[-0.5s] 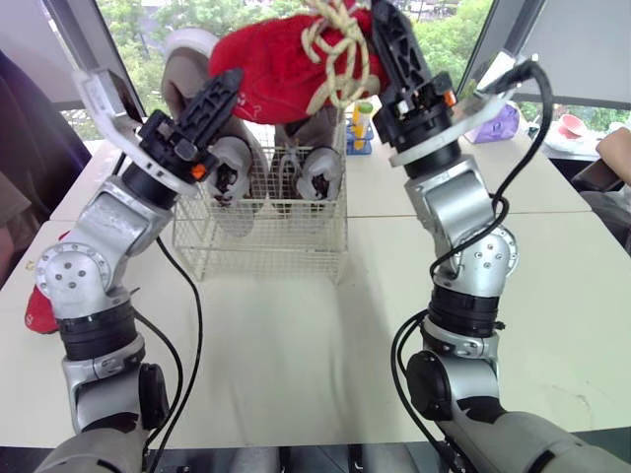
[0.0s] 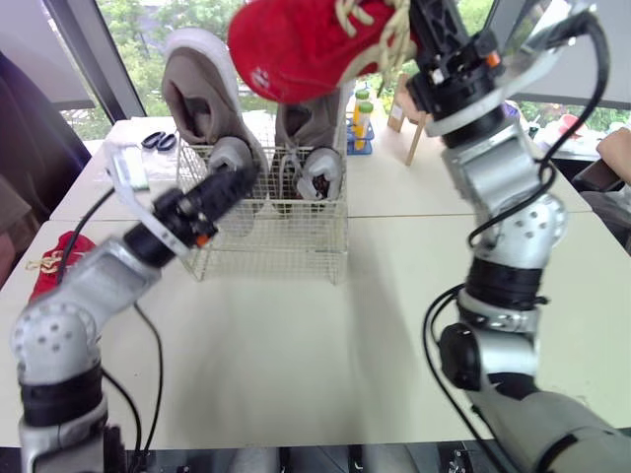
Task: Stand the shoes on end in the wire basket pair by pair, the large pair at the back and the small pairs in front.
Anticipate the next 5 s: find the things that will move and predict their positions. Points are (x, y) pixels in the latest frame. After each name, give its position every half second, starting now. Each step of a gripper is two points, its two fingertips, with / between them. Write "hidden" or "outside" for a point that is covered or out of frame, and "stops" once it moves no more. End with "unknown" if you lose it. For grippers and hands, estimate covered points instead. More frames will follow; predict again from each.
red sneaker with cream laces: (330, 41) (335, 102) (340, 162) (353, 189) (337, 200) (325, 218) (322, 223) stops
red sneaker with cream laces: (62, 283) (62, 283) (62, 283) (62, 283) (62, 283) (62, 283) (62, 283) (62, 283) (64, 281) (64, 239) (82, 108)
left gripper: (237, 166)/(259, 167) (229, 204)/(258, 206) (221, 242)/(257, 245) (217, 258)/(254, 263) (216, 260)/(254, 264) (200, 262)/(242, 268) (96, 230)/(137, 226) (60, 229)/(96, 225) (68, 246)/(100, 246) (63, 203)/(87, 207) (45, 49)/(66, 66)
right gripper: (404, 0)/(416, 0) (373, 57)/(380, 70) (341, 114)/(343, 140) (340, 137)/(339, 164) (322, 156)/(322, 183) (310, 175)/(312, 222) (346, 130)/(355, 184) (332, 202)/(348, 263) (325, 212)/(334, 272) (329, 209)/(334, 263) (345, 195)/(347, 237)

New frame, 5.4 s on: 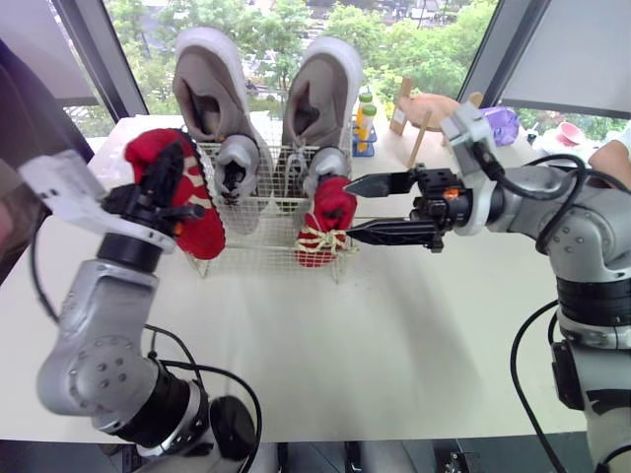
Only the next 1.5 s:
red sneaker with cream laces: (180, 191) (203, 171) (219, 206) (216, 219)
left gripper: (166, 148)/(180, 141) (198, 114)/(209, 123) (224, 157)/(228, 174) (206, 249)/(229, 262)
right gripper: (342, 188)/(345, 232) (347, 184)/(346, 229) (351, 185)/(348, 229) (370, 201)/(366, 238)

